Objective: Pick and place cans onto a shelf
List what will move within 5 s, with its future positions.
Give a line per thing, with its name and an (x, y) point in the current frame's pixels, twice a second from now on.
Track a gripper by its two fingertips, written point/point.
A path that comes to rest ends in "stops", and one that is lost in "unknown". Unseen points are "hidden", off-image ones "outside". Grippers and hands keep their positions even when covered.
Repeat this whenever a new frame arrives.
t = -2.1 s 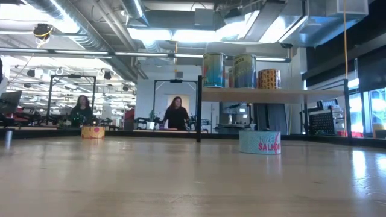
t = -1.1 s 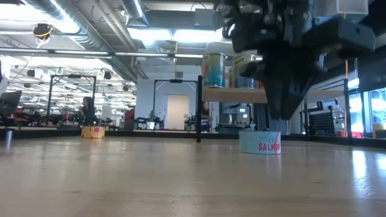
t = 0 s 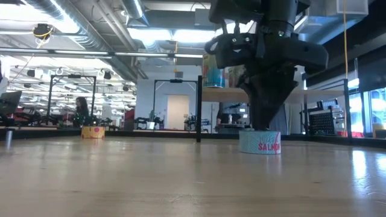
light blue salmon can: (260, 142) (253, 137) (249, 137) (246, 138) (242, 139) (238, 82) (239, 25) (242, 8) hidden hidden hidden
robot's left gripper: outside outside outside outside outside outside outside outside outside outside (151, 1)/(151, 1)
robot's right gripper: (260, 129)/(256, 129) (262, 137)/(257, 137) (254, 140)/(250, 139) (247, 142)/(245, 142) (243, 138)/(242, 138) (234, 76)/(234, 76) (241, 11)/(241, 11) outside (268, 12)/(268, 12) (296, 48)/(296, 48) (287, 72)/(287, 72)

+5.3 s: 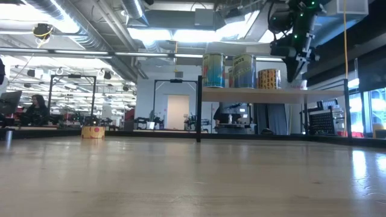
robot's left gripper: (152, 4)/(152, 4) (152, 7)/(152, 7) (152, 6)/(152, 6) (152, 7)/(152, 7) (152, 10)/(152, 10) (152, 10)/(152, 10) (152, 10)/(152, 10) (146, 16)/(147, 15) (116, 47)/(119, 46) (103, 96)/(106, 97) (97, 117)/(101, 118)
robot's right gripper: (289, 82)/(289, 82) (291, 87)/(292, 87) (287, 82)/(289, 82) (305, 76)/(305, 76) (308, 83)/(308, 83) (307, 85)/(307, 85) (302, 92)/(302, 92) (300, 79)/(300, 79) (276, 47)/(276, 47) (267, 19)/(267, 19) (267, 18)/(267, 18)

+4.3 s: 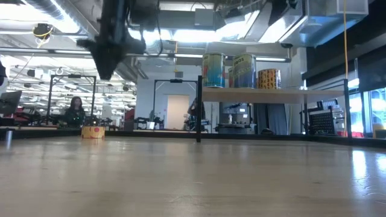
yellow can with pink dots: (93, 132) (93, 132) (93, 132) (92, 132) (93, 132) (92, 132) (94, 130) (112, 113) (143, 76) (169, 81) (177, 114)
robot's left gripper: (102, 78)/(105, 79) (100, 114)/(104, 114) (104, 118)/(107, 119) (100, 126)/(103, 127) (102, 125)/(105, 126) (100, 125)/(103, 126) (99, 131)/(100, 132) (116, 112)/(116, 112) (147, 69)/(147, 68) (167, 62)/(166, 62) (166, 129)/(166, 129)
robot's right gripper: (269, 27)/(269, 27) (267, 18)/(267, 18) stops

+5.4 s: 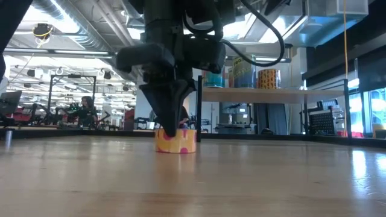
yellow can with pink dots: (176, 141) (177, 141) (177, 141) (177, 141) (177, 141) (177, 141) (177, 141) (177, 141) (177, 141) (175, 141) (176, 131)
robot's left gripper: (172, 137)/(170, 137) (177, 119)/(177, 118) (181, 59)/(181, 59) outside outside outside stops
robot's right gripper: (265, 15)/(265, 15) (264, 14)/(264, 14) (265, 1)/(265, 1) outside (250, 11)/(250, 12) (223, 60)/(217, 61) (212, 77)/(199, 77) (205, 127)/(191, 124) (201, 137)/(188, 135) (192, 142)/(185, 140) (189, 133)/(189, 133)

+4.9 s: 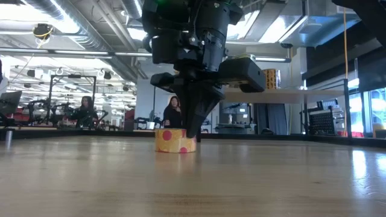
yellow can with pink dots: (176, 140) (179, 91) (212, 39) hidden hidden hidden (305, 59) (304, 66) (303, 76) (302, 85) (302, 83)
robot's right gripper: (188, 137)/(187, 137) (190, 88)/(190, 89) (218, 32)/(218, 32) outside outside (306, 19)/(306, 19) (306, 49)/(306, 49) (299, 64)/(299, 64) (301, 83)/(301, 83) (295, 84)/(296, 84) (294, 71)/(295, 72)

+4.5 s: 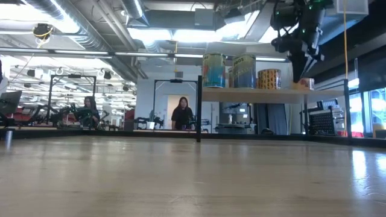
robot's right gripper: (295, 83)/(296, 83) (294, 71)/(295, 72) (296, 72)/(297, 72) (294, 81)/(295, 81) (296, 84)/(296, 84) (299, 83)/(300, 83) (299, 83)/(299, 83) (302, 82)/(304, 83) (296, 72)/(298, 73) (285, 29)/(285, 29) outside

